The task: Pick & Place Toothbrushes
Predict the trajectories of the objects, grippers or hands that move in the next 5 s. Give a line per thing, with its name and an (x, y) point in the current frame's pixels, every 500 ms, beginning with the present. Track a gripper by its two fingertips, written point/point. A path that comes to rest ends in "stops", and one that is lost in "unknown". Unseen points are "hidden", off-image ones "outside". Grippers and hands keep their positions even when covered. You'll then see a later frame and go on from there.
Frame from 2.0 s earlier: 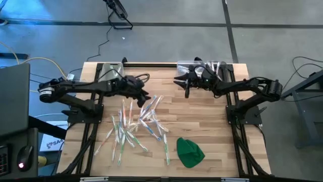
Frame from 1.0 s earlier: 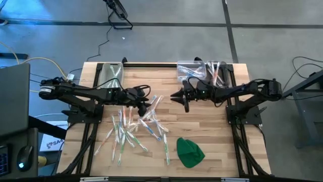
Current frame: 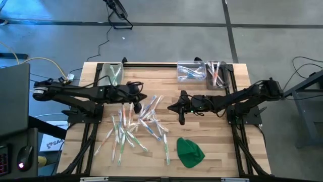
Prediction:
wrapped blue toothbrush: (157, 123) (157, 123) (157, 123) (157, 123) (157, 123) (157, 123) (159, 121) (160, 119) (167, 100) (175, 83) (181, 76)
robot's left gripper: (147, 96)/(147, 96) (144, 92)/(144, 92) (142, 92)/(142, 92) stops
robot's right gripper: (168, 108)/(168, 108) (162, 113)/(162, 113) (155, 117)/(156, 114) (153, 118)/(156, 112) (152, 118)/(155, 112) (152, 119)/(155, 113) (153, 117)/(154, 115) (151, 117)/(151, 117) (158, 96)/(158, 96) (168, 81)/(168, 81) (176, 71)/(176, 71)

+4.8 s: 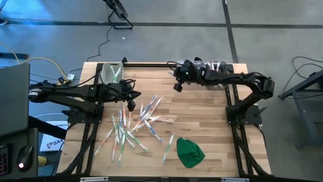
wrapped blue toothbrush: (181, 77) (183, 73) (183, 70) (184, 69) (189, 68) (189, 70) (189, 70) stops
robot's right gripper: (174, 75)/(174, 75) (177, 70)/(177, 69) (177, 69)/(177, 69) (176, 67)/(176, 67) (182, 65)/(182, 65) (182, 67)/(182, 67) (183, 66)/(183, 66) (182, 66)/(182, 66) (185, 67)/(185, 66) (184, 68)/(185, 64) (183, 67)/(184, 63)

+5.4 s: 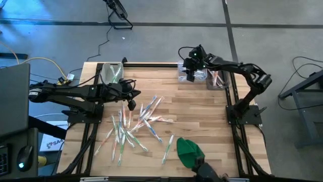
wrapped orange toothbrush: (154, 108) (154, 108) (154, 108) (154, 108) (154, 108) (154, 109) (154, 109) (156, 107) (162, 96) (169, 86) (169, 71)
wrapped blue toothbrush: (148, 107) (148, 107) (148, 107) (148, 107) (148, 107) (148, 108) (143, 104) (138, 102) stops
robot's right gripper: (182, 71)/(182, 68) (174, 82)/(173, 78) (168, 93)/(166, 89) (162, 105)/(159, 101) (157, 107)/(155, 103) (159, 109)/(158, 105) (160, 108)/(159, 107) (162, 107)/(162, 106) (171, 98)/(170, 97) (173, 87)/(174, 87) (171, 75)/(172, 75)

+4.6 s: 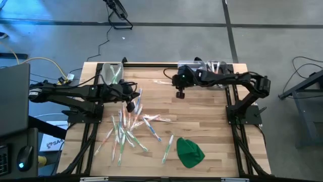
wrapped orange toothbrush: (168, 83) (170, 68) (183, 61) (201, 60) (211, 64) (217, 68) (216, 70) (216, 72) stops
robot's left gripper: (140, 94)/(140, 94) (137, 88)/(137, 88) (134, 77)/(134, 77) (132, 66)/(132, 66) (132, 61)/(132, 61) (132, 60)/(132, 60) (132, 60)/(132, 60) (132, 60)/(132, 60) (132, 60)/(132, 60) (134, 61)/(134, 61) (134, 62)/(134, 62)
robot's right gripper: (172, 85)/(172, 84) (173, 72)/(173, 71) (184, 66)/(184, 66) (203, 66)/(203, 66) (212, 71)/(213, 71) (216, 74)/(217, 74) (216, 74)/(219, 75) (212, 72)/(216, 72) (204, 70)/(206, 69) (195, 70)/(197, 69) (190, 75)/(191, 73)

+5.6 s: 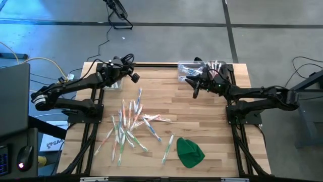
wrapped green toothbrush: (168, 149) (168, 149) (168, 149) (168, 149) (168, 149) (168, 149) (168, 149) (168, 149) (166, 147) (165, 145) (164, 139)
robot's left gripper: (136, 63)/(136, 63) (140, 73)/(140, 73) (147, 86)/(147, 86) (148, 92)/(148, 92) stops
robot's right gripper: (185, 79)/(186, 77) (182, 86)/(183, 84) (181, 95)/(182, 93) (181, 108)/(181, 105) (180, 117)/(180, 114) (171, 130)/(170, 127) (175, 140)/(172, 134) (173, 142)/(169, 136) (173, 141)/(170, 137) (172, 139)/(171, 138) (174, 135)/(173, 134)

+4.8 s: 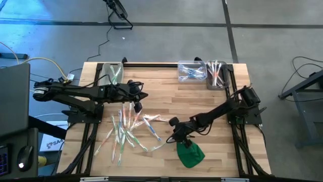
wrapped green toothbrush: (164, 144) (164, 126) (163, 105) (161, 83) (164, 65) (165, 60) stops
robot's left gripper: (148, 95)/(148, 95) (145, 83)/(145, 83) (140, 72)/(140, 72) (145, 71)/(145, 71) (150, 64)/(150, 64) (152, 64)/(152, 64) (152, 58)/(154, 62) (156, 58)/(158, 62) (160, 57)/(162, 61) stops
robot's right gripper: (172, 138)/(172, 138) (176, 126)/(175, 126) (174, 103)/(174, 102) (170, 85)/(170, 84) (173, 68)/(173, 68) (174, 65)/(174, 64) stops

